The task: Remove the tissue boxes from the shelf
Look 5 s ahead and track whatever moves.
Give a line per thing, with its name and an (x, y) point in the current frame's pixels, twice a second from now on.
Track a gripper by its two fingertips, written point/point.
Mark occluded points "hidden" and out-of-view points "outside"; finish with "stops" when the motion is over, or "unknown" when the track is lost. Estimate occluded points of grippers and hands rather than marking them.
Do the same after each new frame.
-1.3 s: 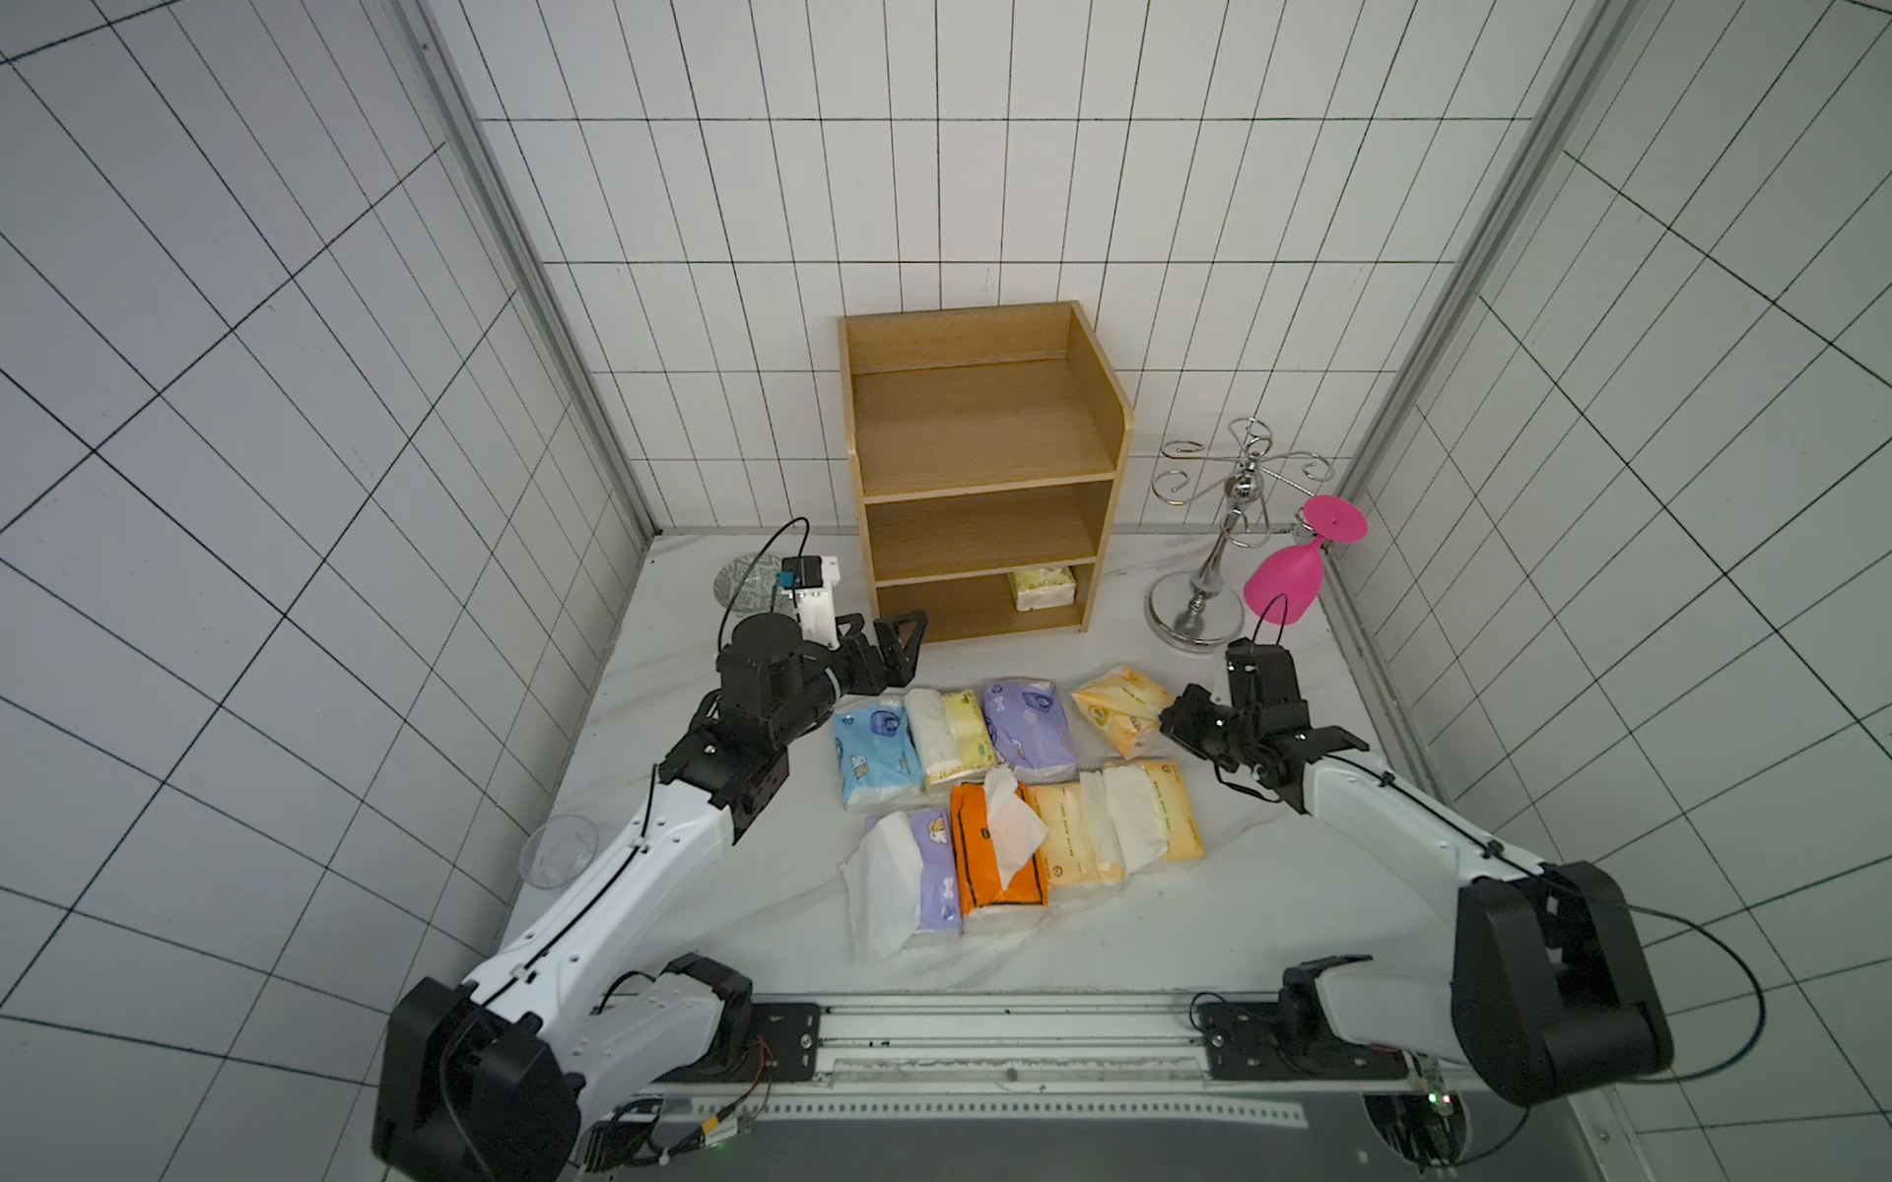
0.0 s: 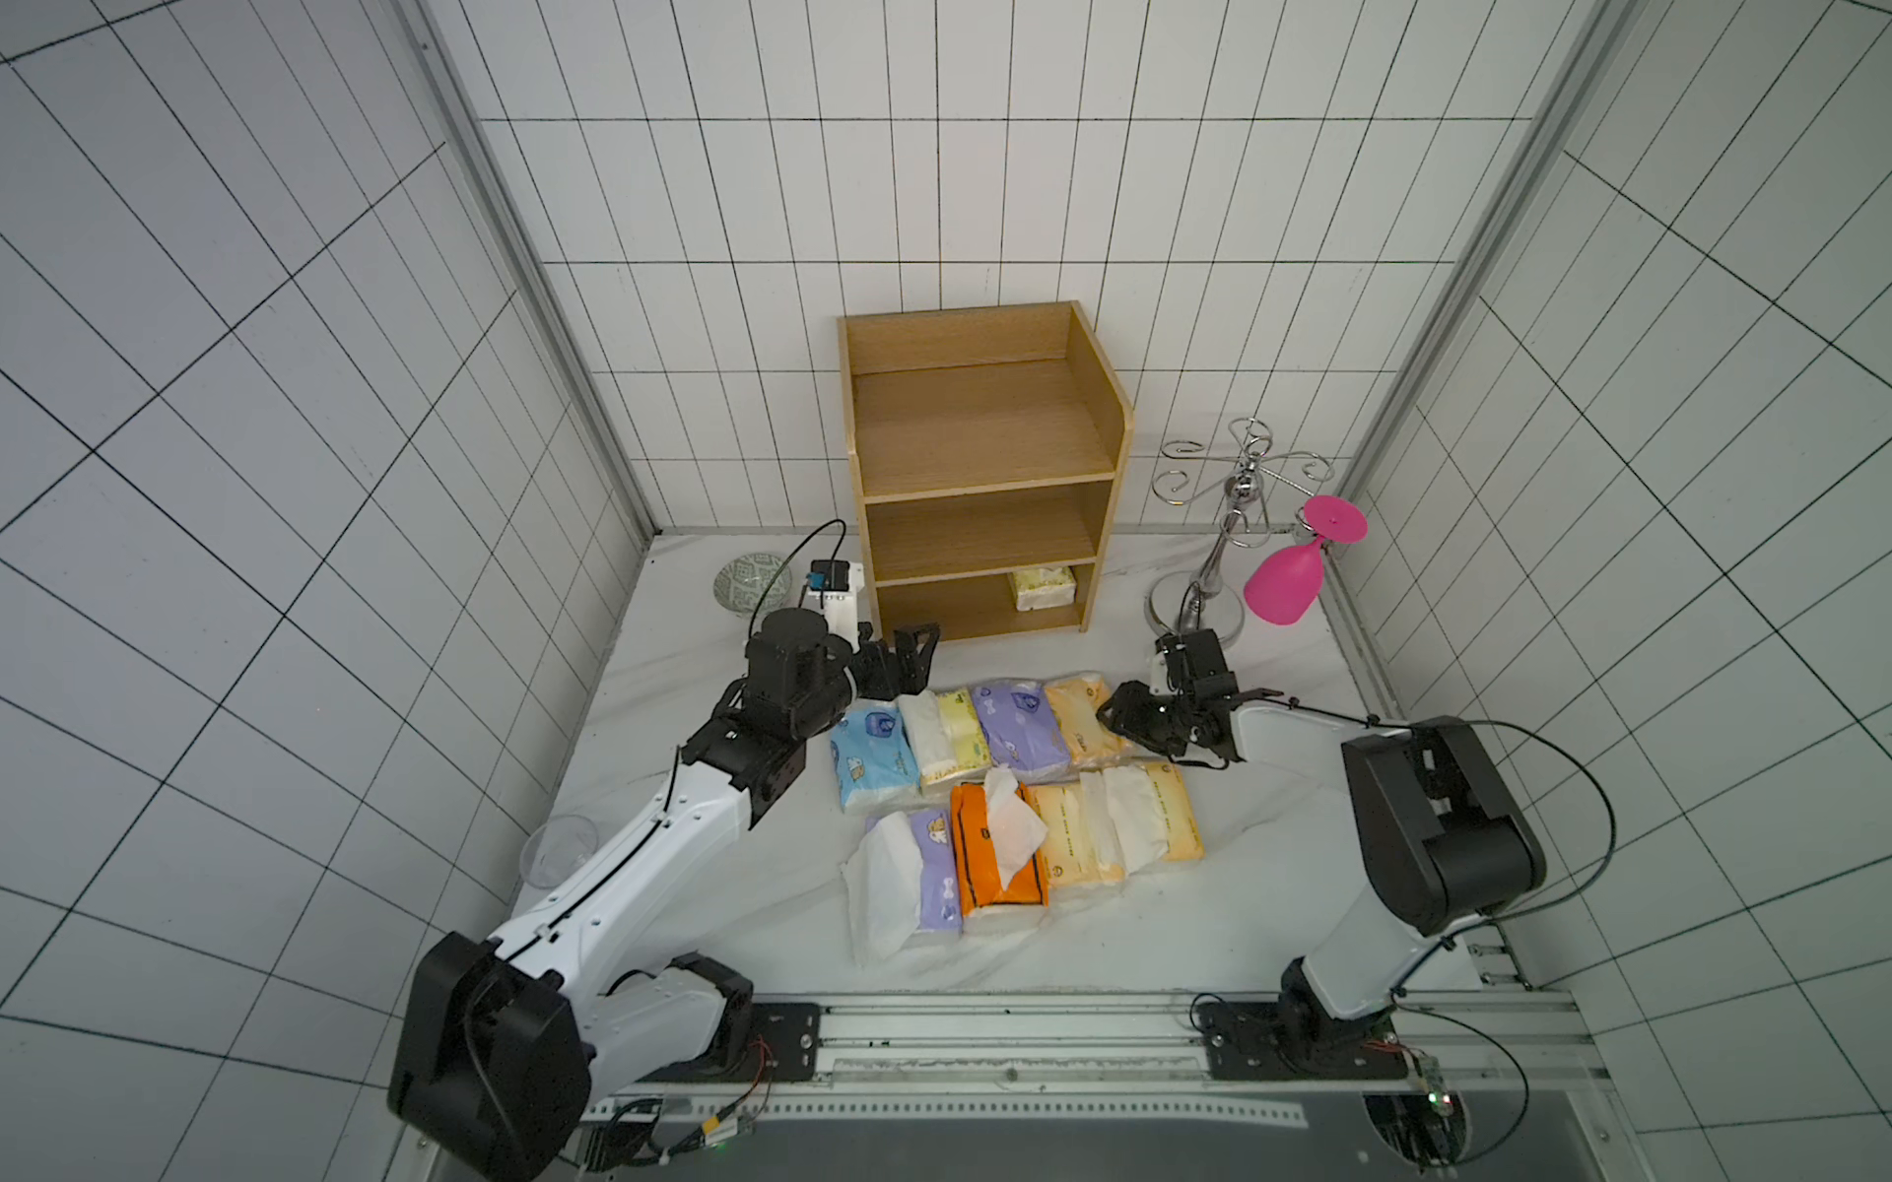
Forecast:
robot's left gripper: (873, 627)/(937, 630) (851, 610)/(915, 605) (839, 582)/(899, 577) (849, 578)/(907, 581) (843, 584)/(902, 587) (846, 582)/(903, 586) (835, 599)/(893, 600) stops
robot's right gripper: (1097, 714)/(1124, 728) (1085, 671)/(1114, 690) (1039, 598)/(1053, 622) (1032, 580)/(1043, 605) (1034, 583)/(1040, 599) (1036, 602)/(1037, 604) (1026, 616)/(1034, 633) (1033, 614)/(1051, 640) (1025, 620)/(1045, 646) (1036, 640)/(1039, 643) (1047, 630)/(1049, 632)

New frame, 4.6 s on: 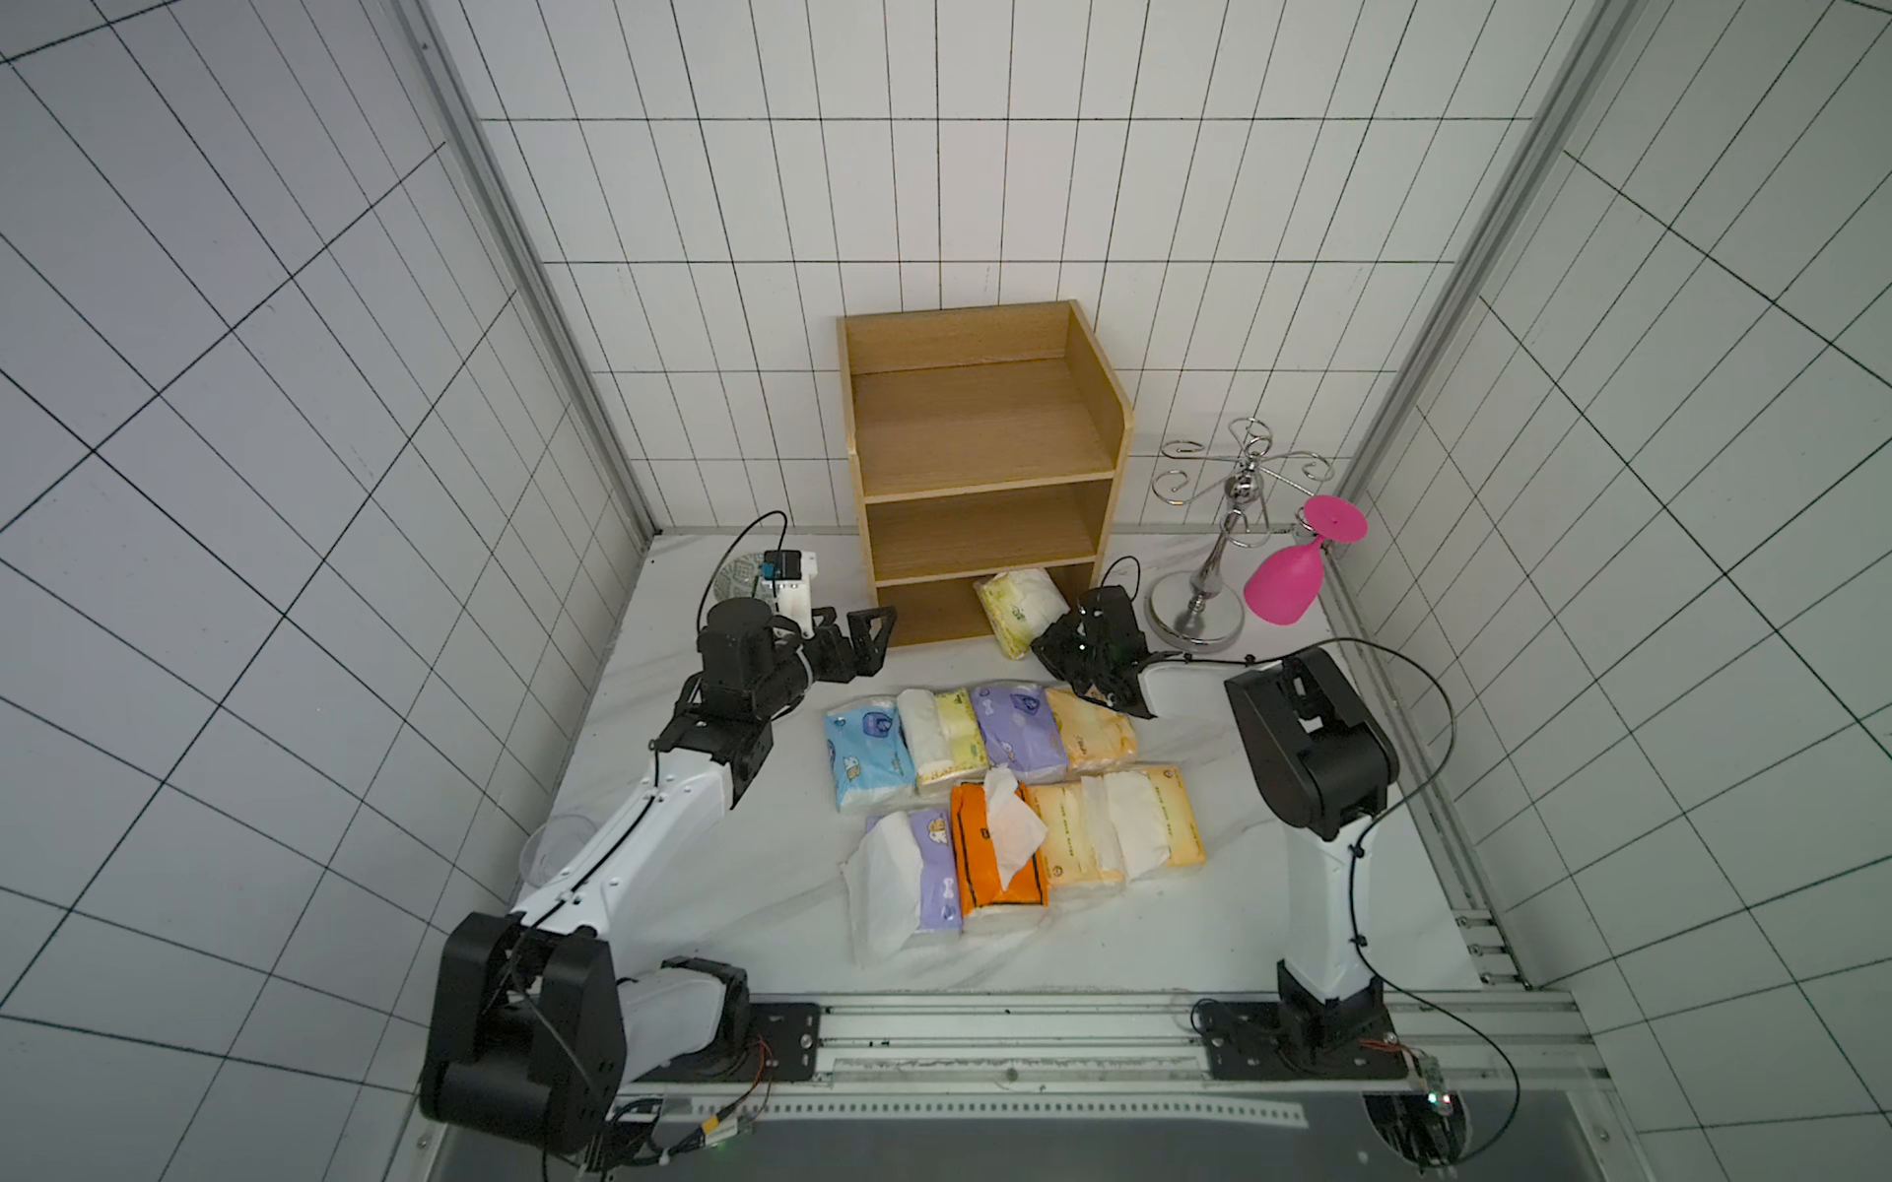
yellow tissue pack: (1020, 609) (1029, 600) (1061, 600) (1096, 639) (1131, 678) (1159, 709) stops
robot's left gripper: (835, 611)/(893, 612) (835, 612)/(893, 611) (849, 609)/(907, 611) (870, 615)/(930, 621) (866, 611)/(928, 618) (864, 613)/(926, 618) (851, 616)/(917, 621) (843, 618)/(910, 622) (738, 629)/(809, 607) (674, 696)/(745, 664) (686, 699)/(754, 672)
robot's right gripper: (1037, 642)/(1039, 644) (1052, 625)/(1054, 627) (1089, 629)/(1091, 631) (1156, 669)/(1159, 671) (1190, 721)/(1193, 723) (1199, 697)/(1235, 728) (1196, 692)/(1226, 720) (1173, 711)/(1195, 730) (1200, 674)/(1259, 707) (1284, 672)/(1360, 702) (1267, 686)/(1340, 711)

